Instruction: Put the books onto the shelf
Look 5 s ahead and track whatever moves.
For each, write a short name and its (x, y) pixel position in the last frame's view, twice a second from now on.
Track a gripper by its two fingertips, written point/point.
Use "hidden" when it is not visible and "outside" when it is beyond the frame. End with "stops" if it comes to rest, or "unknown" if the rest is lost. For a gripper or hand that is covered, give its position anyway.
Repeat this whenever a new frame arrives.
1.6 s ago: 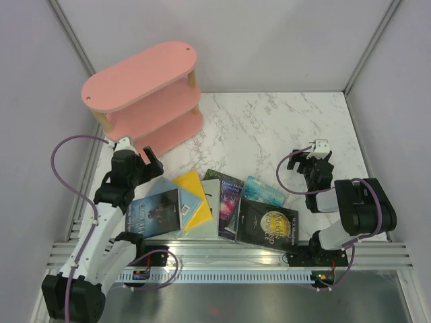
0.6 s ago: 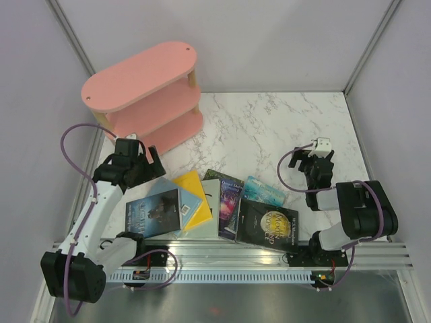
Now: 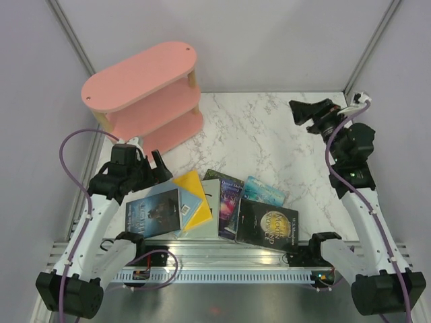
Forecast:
teal ocean-cover book: (256, 211) (256, 211) (256, 211) (256, 211) (256, 212) (259, 214) (261, 217) (255, 214) (243, 202) (229, 152) (225, 137)
purple book: (237, 211) (237, 211) (237, 211) (237, 211) (237, 211) (237, 212) (235, 214) (234, 215) (232, 215) (228, 211) (228, 211)
black book with gold moon: (267, 225) (267, 225) (267, 225) (267, 225) (268, 225) (269, 225) (270, 223) (270, 224) (272, 223) (286, 215) (286, 215)
robot's left gripper: (150, 183)/(171, 175) (166, 184)/(185, 179) (214, 179)/(232, 181) (236, 185)/(250, 187) (248, 185)/(260, 187) (251, 186)/(262, 188) (254, 189)/(266, 192) (259, 193)/(261, 192) (237, 173)/(241, 173) (211, 129)/(215, 128) (199, 115)/(201, 113)
robot's right gripper: (291, 102)/(306, 108) (275, 143)/(290, 158) (283, 188)/(301, 203) (280, 192)/(296, 206) (277, 192)/(293, 207) (274, 190)/(289, 205) (273, 191)/(287, 206) (273, 190)/(287, 205) (276, 154)/(291, 169) (256, 157)/(267, 169) (247, 150)/(254, 161)

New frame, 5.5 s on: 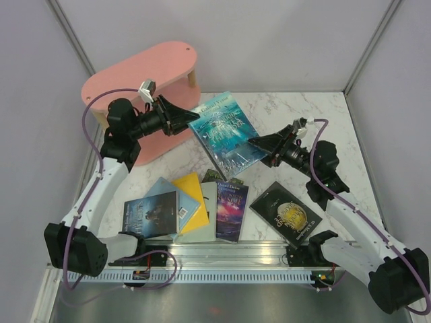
teal ocean-cover book: (227, 136) (213, 111) (200, 87) (186, 62) (182, 60) (177, 59) (176, 58) (165, 54) stops
robot's left gripper: (198, 118)/(198, 115) (191, 116)/(193, 108) (151, 111)/(168, 98) (136, 124)/(157, 110) (138, 128)/(159, 114) (141, 133)/(162, 119) (143, 134)/(164, 121) (144, 134)/(165, 122) (144, 134)/(165, 122) (144, 134)/(166, 122) (149, 149)/(170, 137)
robot's right gripper: (249, 140)/(249, 149) (247, 133)/(246, 136) (231, 96)/(231, 99) (212, 60)/(213, 65) (197, 55)/(197, 60) (200, 60)/(203, 78) (202, 63)/(202, 66) (189, 59)/(189, 63) (189, 41)/(188, 57) (196, 47)/(198, 66) (211, 104)/(221, 118)

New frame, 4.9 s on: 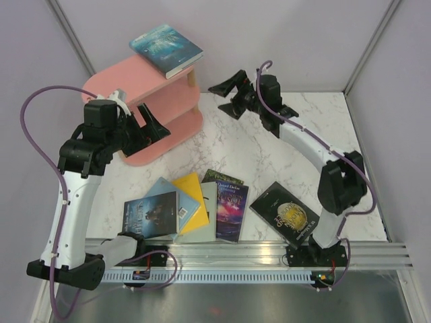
pale green book with letter G: (197, 212) (197, 212) (197, 212) (199, 203) (211, 180) (206, 161) (205, 156) (201, 148) (192, 128) (186, 126) (185, 119)
dark blue book: (151, 215) (151, 215) (151, 215) (138, 217) (129, 219) stops
light blue book: (168, 208) (168, 208) (168, 208) (158, 208) (154, 209) stops
yellow book: (185, 205) (185, 205) (185, 205) (171, 205) (168, 207) stops
robot's left gripper: (148, 144)/(169, 132) (155, 161)/(174, 150) (153, 161)/(172, 151) (152, 163)/(171, 152) (157, 164)/(176, 154) (181, 164)/(191, 156) (194, 162)/(194, 161) (192, 155)/(192, 153) (185, 136)/(186, 134) (181, 134)/(181, 131) (179, 140)/(180, 131)
robot's right gripper: (210, 91)/(219, 107) (206, 194)/(221, 201) (204, 200)/(216, 206) (206, 202)/(207, 202) (226, 169)/(227, 169) (227, 154)/(228, 155) (223, 149)/(223, 150) (222, 142)/(223, 154) (213, 150)/(215, 164) (200, 139)/(201, 142) (199, 129)/(200, 133)

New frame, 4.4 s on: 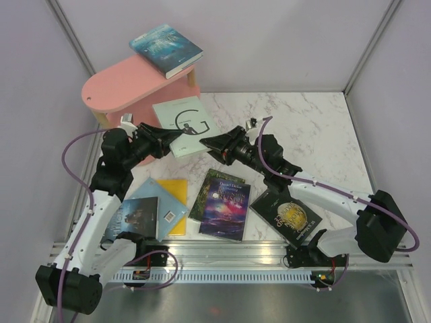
pale green book with letter G: (187, 127) (185, 120) (184, 113) (182, 107) (179, 102) stops
robot's left gripper: (182, 134)/(182, 131) (178, 134)/(178, 129) (175, 152)/(183, 136) (165, 150)/(176, 135) (159, 152)/(172, 137) (159, 153)/(172, 138) (163, 162)/(178, 150) (183, 194)/(197, 183) (201, 211)/(217, 204) (213, 214)/(224, 209) (216, 218)/(218, 217)
robot's right gripper: (201, 141)/(202, 145) (198, 133)/(199, 136) (207, 119)/(208, 123) (195, 106)/(196, 110) (192, 98)/(193, 102) (199, 95)/(201, 112) (211, 107)/(217, 124) (249, 175)/(262, 188) (240, 215)/(256, 224) (225, 210)/(238, 218) (232, 204)/(247, 214)

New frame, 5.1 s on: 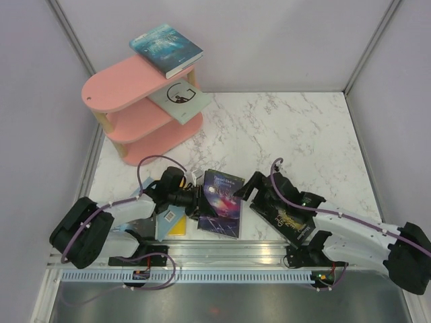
purple book: (221, 204) (209, 197) (199, 190) (193, 187) (194, 171) (192, 112) (194, 105) (191, 108) (210, 123) (229, 138) (219, 137)
robot's left gripper: (215, 217)/(217, 215) (207, 201)/(209, 200) (193, 208)/(196, 207) (190, 203)/(193, 202) (192, 193)/(195, 192) (189, 119)/(192, 117) (198, 117)/(199, 114) (194, 120)/(194, 116) (192, 115)/(191, 111) (175, 154)/(184, 140) (156, 177)/(171, 165)
robot's right gripper: (235, 194)/(250, 204) (216, 126)/(216, 126) (199, 118)/(199, 118) (190, 113)/(190, 113) (222, 112)/(236, 124) (249, 118)/(262, 132) (206, 134)/(217, 146) (200, 116)/(208, 127) (199, 112)/(201, 115) (242, 139)/(244, 142) (224, 139)/(227, 142)

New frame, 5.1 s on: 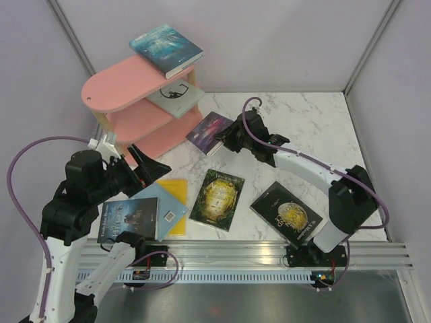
purple book: (211, 133) (187, 126) (185, 123) (184, 126) stops
robot's left gripper: (154, 179)/(170, 167) (145, 179)/(163, 168) (143, 181)/(162, 169) (145, 184)/(164, 171) (154, 187)/(173, 176) (176, 201)/(192, 191) (192, 202)/(210, 196) (207, 200)/(223, 195) (214, 210)/(221, 206) (215, 204)/(218, 203) (213, 201)/(214, 200)
robot's right gripper: (216, 136)/(218, 139) (194, 128)/(196, 131) (188, 125)/(189, 127) (195, 125)/(201, 140) (204, 133)/(214, 147) (231, 175)/(247, 184) (233, 200)/(251, 207) (223, 199)/(238, 206) (222, 202)/(235, 210) (239, 205)/(253, 214) (238, 203)/(252, 213)

